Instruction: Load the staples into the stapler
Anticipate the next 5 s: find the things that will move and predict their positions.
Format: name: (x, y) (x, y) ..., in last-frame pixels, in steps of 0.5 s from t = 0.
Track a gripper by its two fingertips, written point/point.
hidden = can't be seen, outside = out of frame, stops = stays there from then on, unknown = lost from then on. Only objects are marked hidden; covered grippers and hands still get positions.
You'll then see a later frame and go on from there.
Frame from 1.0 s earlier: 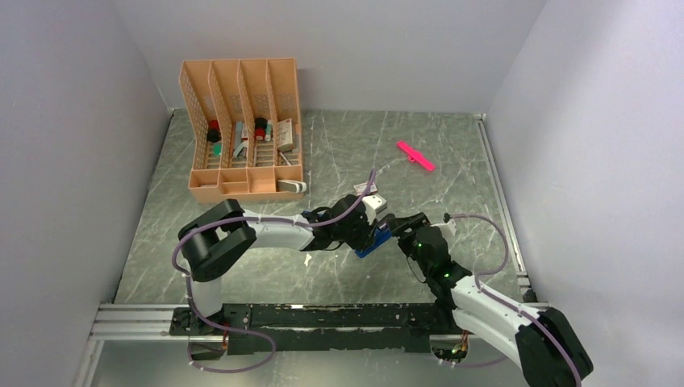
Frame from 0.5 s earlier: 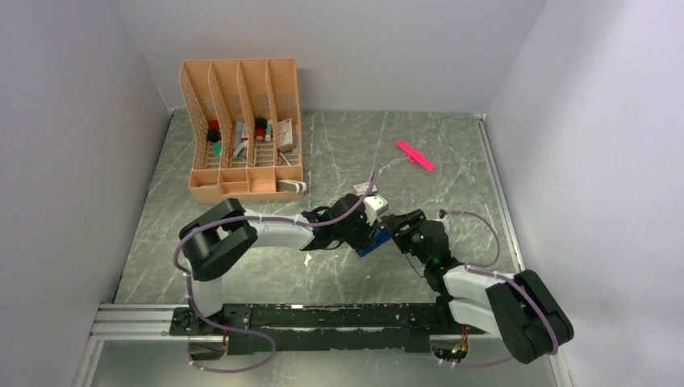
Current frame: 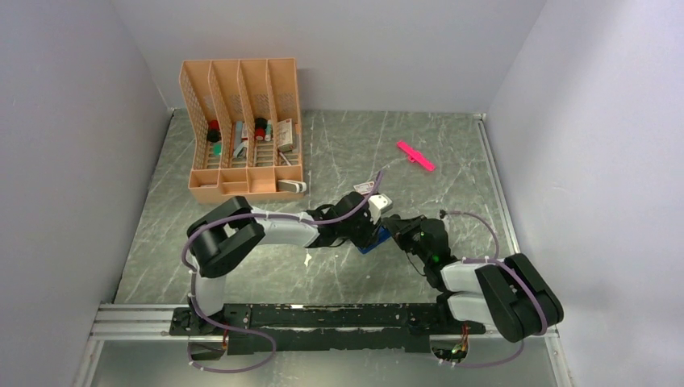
blue stapler: (376, 237) (396, 236) (407, 239) (406, 242) (407, 236) (406, 235) (405, 233) (404, 232) (404, 227) (398, 208) (395, 203)
robot's left gripper: (374, 237)/(378, 241) (356, 202)/(368, 215) (323, 190)/(330, 207) (321, 188)/(326, 205) (330, 183)/(337, 200) (382, 210)/(388, 228) (396, 211)/(406, 231) (403, 217)/(411, 236) (403, 221)/(404, 225) (395, 203)/(397, 208) (389, 190)/(397, 206)
robot's right gripper: (386, 223)/(387, 225) (396, 210)/(406, 223) (400, 209)/(417, 226) (393, 212)/(408, 225) (401, 203)/(411, 217) (406, 202)/(412, 219) (409, 197)/(412, 215) (407, 196)/(411, 212) (408, 196)/(412, 213) (405, 206)/(410, 224) (404, 210)/(412, 229)

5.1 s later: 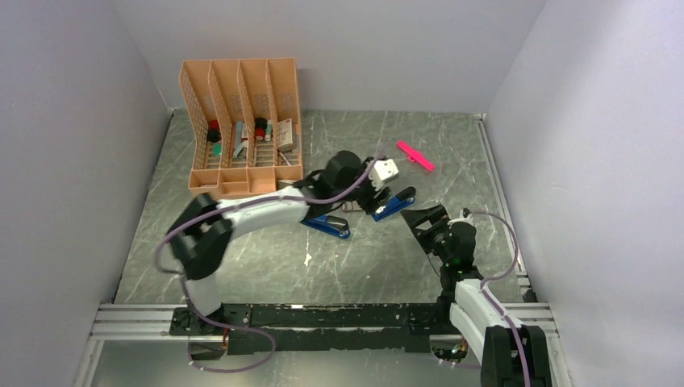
robot's left gripper: (381, 182)/(389, 201) (326, 204)/(326, 221) (320, 207)/(319, 221) (319, 219)/(319, 227) (329, 230)/(332, 235) (333, 233)/(338, 235) (335, 233)/(340, 235) (335, 230)/(341, 233) (314, 220)/(320, 224) (302, 218)/(316, 232) (278, 182)/(307, 197)
robot's right gripper: (403, 211)/(413, 228) (393, 211)/(405, 223) (392, 211)/(405, 221) (392, 210)/(405, 221) (371, 204)/(381, 217) (340, 209)/(348, 224) (335, 208)/(342, 222) (336, 209)/(345, 221) (357, 222)/(371, 231) (367, 208)/(386, 214) (380, 194)/(405, 198)

